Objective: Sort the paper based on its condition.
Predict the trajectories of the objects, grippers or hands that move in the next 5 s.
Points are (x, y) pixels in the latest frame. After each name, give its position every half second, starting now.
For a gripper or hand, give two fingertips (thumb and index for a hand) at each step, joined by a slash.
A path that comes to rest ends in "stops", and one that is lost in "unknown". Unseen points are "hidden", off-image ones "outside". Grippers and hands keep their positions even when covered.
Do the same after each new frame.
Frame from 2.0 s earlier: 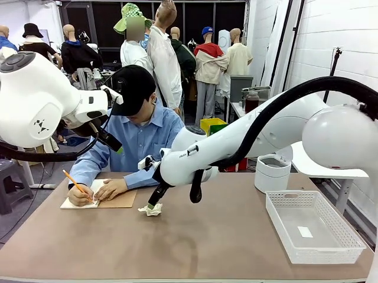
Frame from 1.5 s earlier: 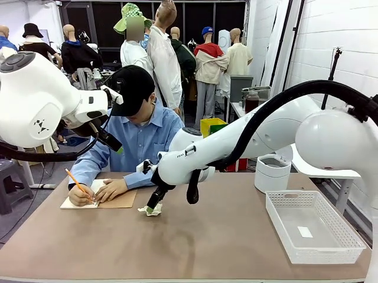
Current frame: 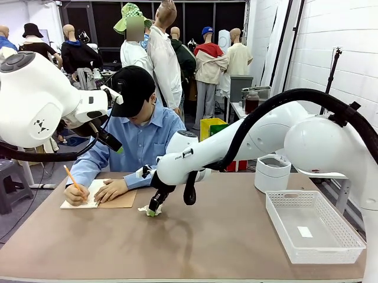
crumpled white paper ball: (151, 210) (152, 208) (158, 200) (184, 169) (199, 164) (214, 159) (229, 154) (256, 153) (266, 152) (271, 154) (273, 157)
orange pencil: (76, 184) (76, 185) (76, 186) (76, 185) (73, 184) (70, 184) (67, 183) (73, 183) stops
hand on the left: (86, 196)/(82, 196) (87, 197)/(83, 196) (88, 197)/(84, 197) (87, 197)/(83, 196) (83, 196)/(80, 196) (80, 195)/(76, 195) (76, 194)/(72, 194) (84, 195)/(81, 196) stops
robot's right gripper: (157, 208)/(151, 216) (153, 211)/(152, 212) (156, 207)/(155, 207) (185, 173)/(184, 173) (219, 163)/(218, 163) (221, 164)/(221, 164) (231, 159)/(231, 159) (255, 153)/(254, 153) (267, 155)/(266, 155) (270, 155)/(269, 155) (274, 156)/(274, 156)

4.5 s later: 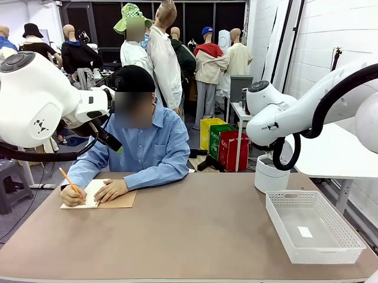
hand on the left: (85, 198)/(81, 198) (84, 198)/(81, 198) (81, 197)/(78, 198) stops
robot's right gripper: (270, 155)/(269, 155) (274, 156)/(274, 156) (272, 160)/(272, 160) (277, 157)/(269, 159) (283, 153)/(264, 156) (282, 151)/(261, 154) (283, 150)/(262, 154) (283, 150)/(262, 154) (283, 150)/(262, 154) (272, 147)/(251, 149) (251, 147)/(230, 149)

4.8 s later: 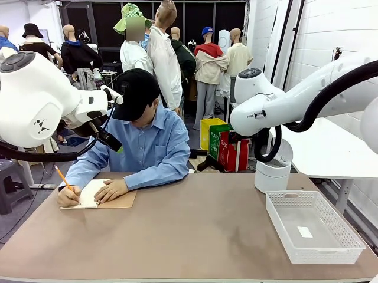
orange pencil: (68, 185) (67, 185) (66, 185) (66, 184) (64, 184) (58, 184) (60, 183) stops
hand on the left: (79, 196)/(77, 199) (77, 196)/(75, 199) (77, 195)/(74, 199) (76, 195)/(74, 199) (75, 194)/(72, 198) (70, 194)/(67, 197) (71, 194)/(69, 198) stops
robot's right gripper: (258, 146)/(237, 148) (243, 148)/(222, 151) (240, 150)/(222, 155) (247, 144)/(230, 150) stops

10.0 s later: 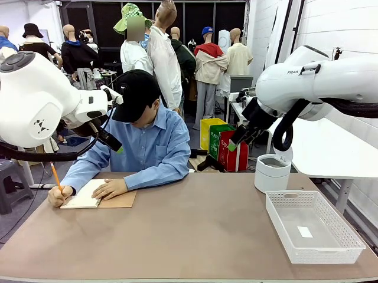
orange pencil: (58, 183) (57, 182) (96, 179) (120, 187) (143, 195) stops
white notebook page: (86, 193) (86, 193) (86, 193) (86, 193) (86, 193) (89, 189) (96, 182) (110, 167) (118, 157) (119, 147) (118, 153)
hand on the left: (67, 195)/(64, 199) (66, 194)/(63, 198) (96, 179)/(92, 183) (95, 185)/(93, 192) (95, 191)/(93, 201) (102, 188)/(96, 198) (118, 179)/(109, 187) (132, 161)/(128, 169) (133, 142)/(130, 147) (122, 133)/(123, 131) (123, 141)/(122, 142)
hand on the right: (105, 180)/(93, 193) (105, 180)/(93, 193) (107, 173)/(102, 183) (123, 183)/(124, 188) (139, 193)/(146, 192) (117, 185)/(113, 194) (111, 189)/(100, 204) (110, 188)/(100, 204) (110, 188)/(100, 204) (110, 188)/(100, 204) (115, 180)/(107, 192)

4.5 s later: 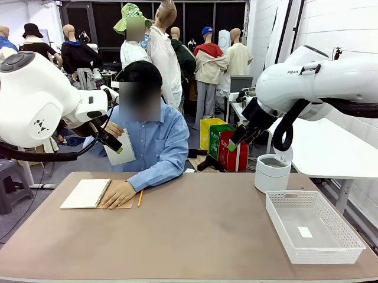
white notebook page: (119, 147) (118, 153) (117, 159) (115, 165) (124, 157) (125, 157) (120, 156) (118, 155) (133, 169) (158, 192) (184, 215)
hand on the left: (122, 133)/(123, 131) (123, 141)/(122, 142) (125, 150)/(121, 152) (126, 158)/(120, 162) (123, 156)/(120, 159) (124, 155)/(126, 161) (123, 154)/(123, 159) (115, 152)/(109, 156) (111, 153)/(104, 158) (112, 157)/(108, 163) (113, 162)/(112, 168)
hand on the right: (110, 188)/(100, 204) (115, 180)/(107, 192) (120, 173)/(113, 180) (125, 165)/(120, 169) (127, 155)/(119, 162) (124, 149)/(119, 155) (128, 152)/(118, 160) (125, 149)/(114, 157) (126, 151)/(119, 156) (135, 157)/(134, 162) (144, 163)/(149, 169)

